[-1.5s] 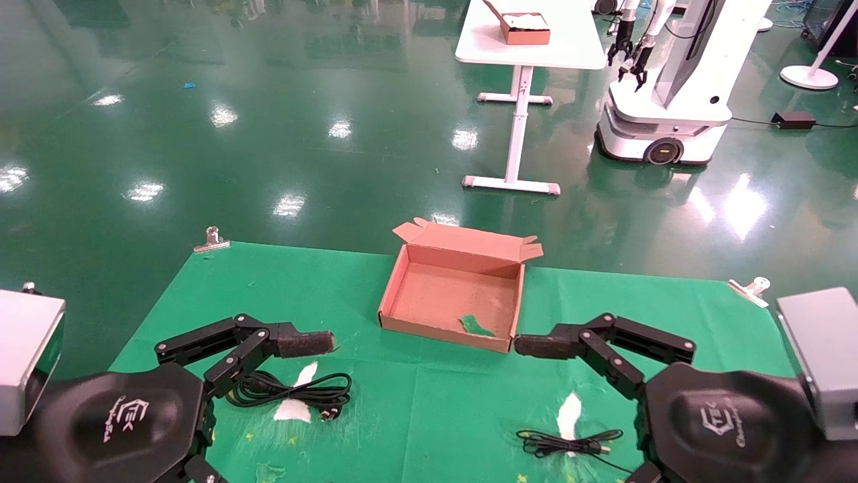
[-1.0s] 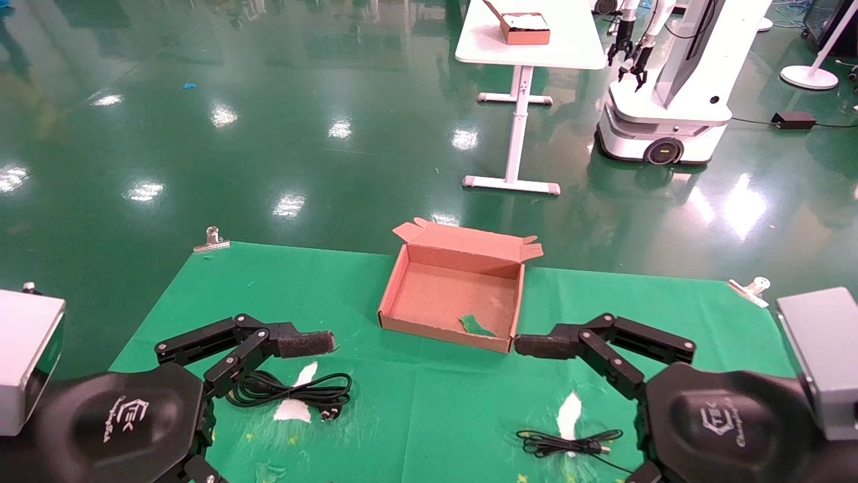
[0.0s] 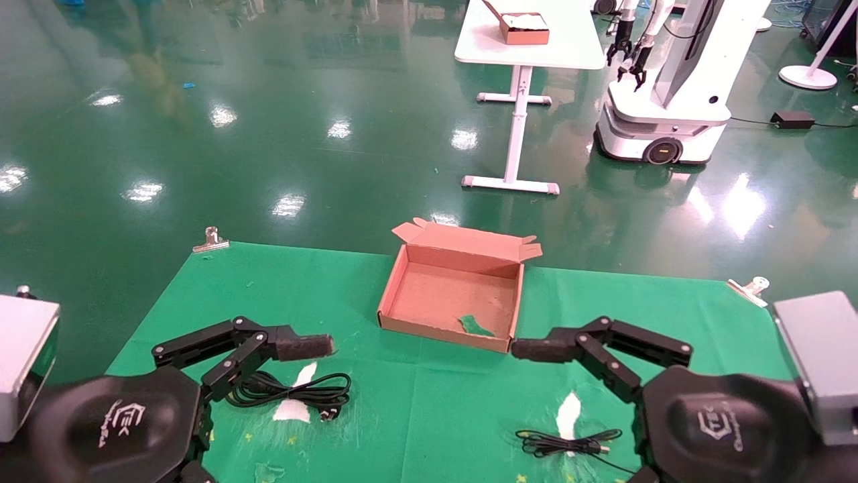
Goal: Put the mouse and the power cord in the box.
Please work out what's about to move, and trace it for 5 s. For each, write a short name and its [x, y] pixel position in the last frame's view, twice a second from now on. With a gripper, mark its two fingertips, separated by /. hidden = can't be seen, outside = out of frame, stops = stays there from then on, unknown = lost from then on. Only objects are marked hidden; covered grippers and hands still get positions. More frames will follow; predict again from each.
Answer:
black bundled power cord: [288, 393] [288, 393] [288, 393] [288, 393] [288, 393] [288, 393] [288, 393] [289, 393] [290, 395] [293, 336] [299, 187]
black wired mouse: [692, 459] [692, 459] [692, 459] [692, 459] [692, 459] [692, 459] [692, 459] [692, 459] [692, 459] [656, 407] [567, 276]
robot's left gripper: outside/[329, 370] outside/[338, 408] [304, 460]/[319, 392] [284, 430]/[301, 376] [278, 424]/[296, 373] [274, 419]/[292, 369] [275, 417]/[291, 369] [279, 411]/[292, 376] [285, 401]/[290, 386] [280, 368]/[282, 361] [298, 211]/[296, 204]
robot's right gripper: [529, 461]/[535, 348] outside/[558, 385] [602, 467]/[602, 394] [613, 465]/[604, 403] [598, 462]/[584, 405] [597, 465]/[581, 408] [598, 464]/[582, 410] [591, 456]/[581, 420] [585, 444]/[582, 431] [583, 397]/[582, 392] [577, 244]/[578, 239]

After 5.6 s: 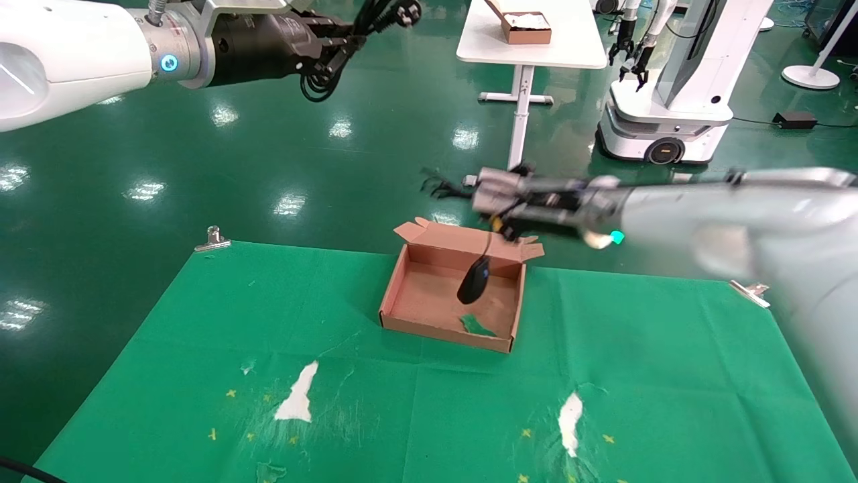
black bundled power cord: [355, 42] [365, 105] [370, 119] [409, 195] [449, 293] [455, 311] [453, 307] stops
black wired mouse: [473, 280] [469, 295] [471, 294] [474, 299] stops
robot's left gripper: [355, 68]/[351, 61] [365, 109]/[361, 103] [375, 137]/[372, 130] [411, 207]/[409, 200] [450, 293]/[449, 287] [449, 257]/[448, 251] [450, 242]/[449, 233] [449, 278]/[445, 257] [455, 342]/[440, 301] [445, 375]/[422, 320] [395, 408]/[378, 330]
robot's right gripper: [479, 214]/[481, 209] [457, 260]/[459, 255] [465, 255]/[467, 250] [551, 221]/[560, 206] [673, 229]/[692, 189] [707, 257]/[729, 202] [708, 259]/[730, 202] [691, 257]/[714, 201] [634, 260]/[659, 204] [585, 283]/[609, 222] [546, 344]/[565, 267]

